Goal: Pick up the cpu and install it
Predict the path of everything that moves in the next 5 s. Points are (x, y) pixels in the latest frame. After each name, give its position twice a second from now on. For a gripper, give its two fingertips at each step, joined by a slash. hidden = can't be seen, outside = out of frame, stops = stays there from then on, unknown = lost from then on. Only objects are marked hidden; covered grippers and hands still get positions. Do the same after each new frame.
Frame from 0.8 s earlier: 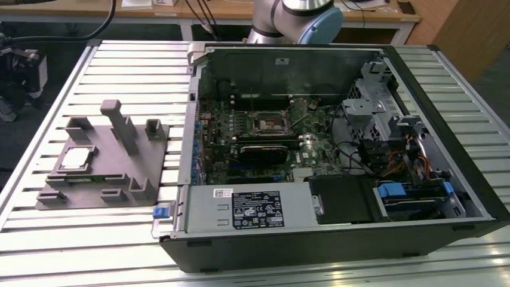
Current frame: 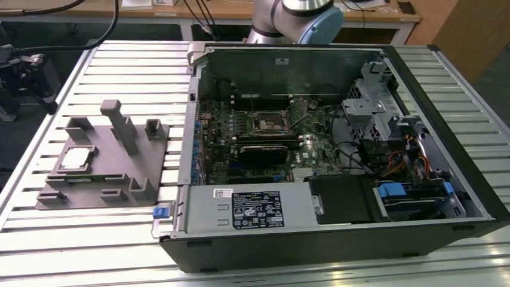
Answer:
gripper: (62, 123)/(33, 123) (65, 124)/(32, 125) (66, 126)/(34, 126) (67, 127)/(35, 128) (68, 128)/(36, 129) (69, 129)/(37, 130) (70, 130)/(38, 131) (71, 131)/(39, 132) (72, 133)/(40, 133) stops

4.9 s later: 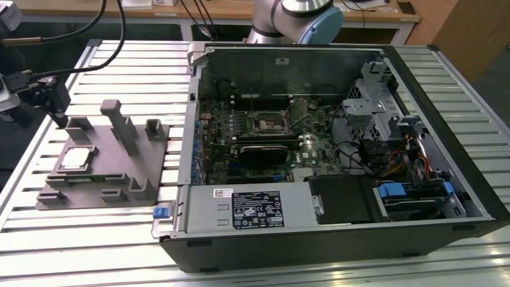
gripper: (73, 135)/(42, 135) (74, 136)/(43, 137) (75, 137)/(44, 138) (76, 138)/(46, 139) (78, 140)/(48, 141) (80, 143)/(50, 143) (81, 144)/(52, 145) (82, 146)/(53, 147) stops

